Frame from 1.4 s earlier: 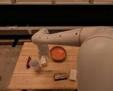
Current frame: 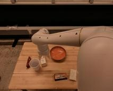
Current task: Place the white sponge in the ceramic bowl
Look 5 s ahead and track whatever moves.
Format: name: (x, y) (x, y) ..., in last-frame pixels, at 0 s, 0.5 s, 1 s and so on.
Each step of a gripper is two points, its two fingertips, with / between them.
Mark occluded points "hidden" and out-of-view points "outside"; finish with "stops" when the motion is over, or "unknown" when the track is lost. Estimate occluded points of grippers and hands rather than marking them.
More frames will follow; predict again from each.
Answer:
white sponge: (73, 75) (73, 75) (73, 75) (73, 75) (73, 75) (73, 75) (73, 75) (73, 75) (73, 75) (72, 73) (71, 69)
robot's right gripper: (39, 60)/(50, 59) (39, 60)/(50, 59) (40, 60)/(51, 58) (51, 58)/(61, 58) (62, 64)/(72, 66) (67, 69)/(77, 72) (67, 71)/(77, 73) (68, 71)/(78, 74) (69, 72)/(78, 74) (71, 73)/(75, 74) (70, 66)/(71, 66)

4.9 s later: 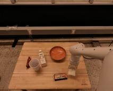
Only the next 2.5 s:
white sponge: (72, 71) (68, 61) (64, 52) (60, 50) (60, 51) (59, 54)
robot's right gripper: (72, 68)/(72, 68) (66, 58)/(67, 58) (60, 51)/(65, 51) (54, 49)/(64, 48) (54, 48)/(64, 47) (53, 47)/(64, 46)

